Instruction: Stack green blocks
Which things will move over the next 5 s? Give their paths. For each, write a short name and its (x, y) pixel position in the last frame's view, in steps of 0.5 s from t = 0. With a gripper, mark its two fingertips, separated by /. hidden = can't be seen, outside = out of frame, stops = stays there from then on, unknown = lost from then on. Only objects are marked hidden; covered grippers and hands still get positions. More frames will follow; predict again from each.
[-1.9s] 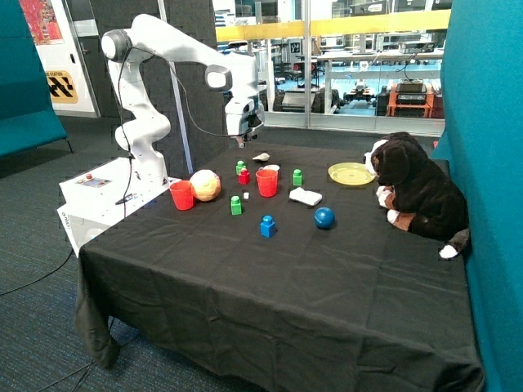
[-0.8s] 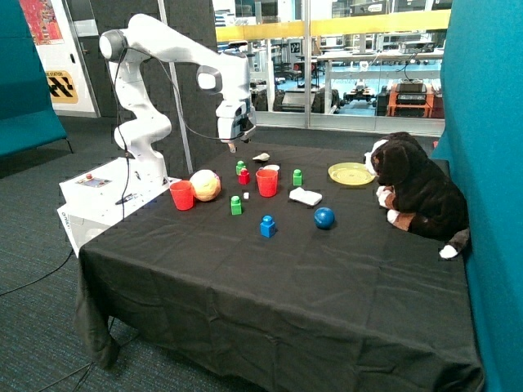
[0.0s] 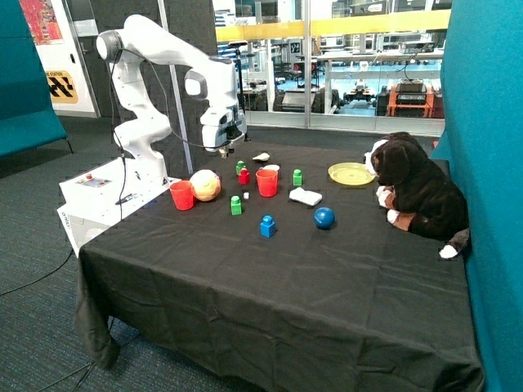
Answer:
gripper: (226, 157)/(231, 154) (222, 166)/(230, 161) (221, 173)/(232, 166) (222, 179)/(232, 172) (225, 182)/(232, 177) (226, 187)/(233, 182) (224, 192)/(232, 186) (225, 194)/(232, 188) (227, 195)/(233, 190) (231, 196)/(237, 191) (232, 197)/(238, 192)

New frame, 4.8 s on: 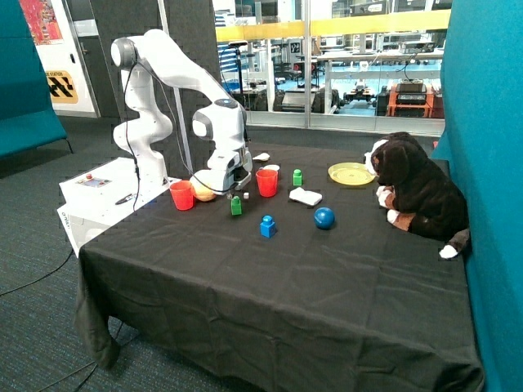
green toy block: (236, 206) (236, 206) (236, 206) (236, 206) (236, 206) (236, 206) (236, 204) (237, 199) (239, 187) (244, 175) (250, 163)
gripper: (232, 197)/(238, 192) (232, 197)/(238, 192) (230, 199)/(236, 193) (230, 200)/(236, 194) (231, 201)/(236, 196) (231, 202)/(236, 198) (232, 202)/(235, 199) (233, 198)/(236, 194) (236, 182)/(239, 178) (244, 168)/(247, 165) (251, 155)/(253, 152)

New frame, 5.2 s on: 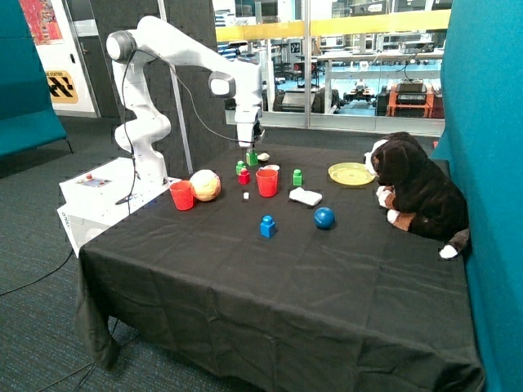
green toy block: (252, 158) (248, 154) (247, 154) (246, 151) (245, 148) (244, 146) (240, 146) (239, 149) (238, 151) stops
gripper: (251, 152)/(252, 150) (248, 150)/(248, 148) (247, 149)/(247, 147) (246, 147)/(246, 145) (245, 144)/(245, 142) (245, 142)/(244, 140) (241, 143)/(240, 141) (240, 145)/(239, 143) (239, 148)/(238, 146) stops

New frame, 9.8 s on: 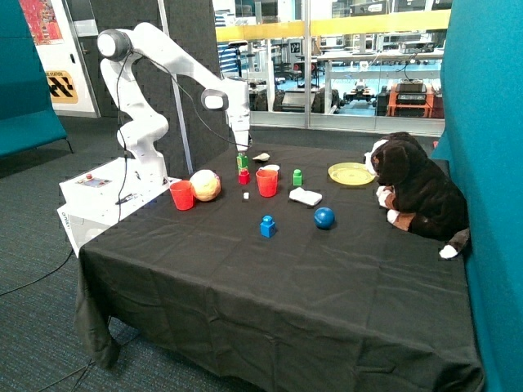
gripper: (243, 156)/(242, 154) (243, 155)/(243, 153) (243, 155)/(242, 152) (243, 156)/(241, 150) (249, 148)/(247, 142) (259, 143)/(258, 139) (268, 143)/(268, 139) (275, 145)/(275, 144) (278, 149)/(279, 147) (283, 152)/(284, 149) (287, 157)/(288, 154)

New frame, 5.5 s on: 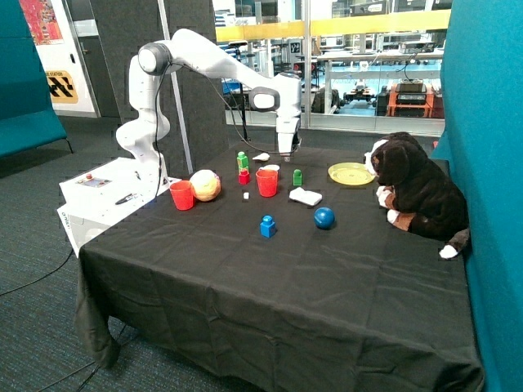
gripper: (289, 160)/(290, 157) (291, 162)/(293, 158) (292, 166)/(294, 162) (293, 170)/(294, 167) (295, 172)/(296, 169) (296, 172)/(297, 169) stops

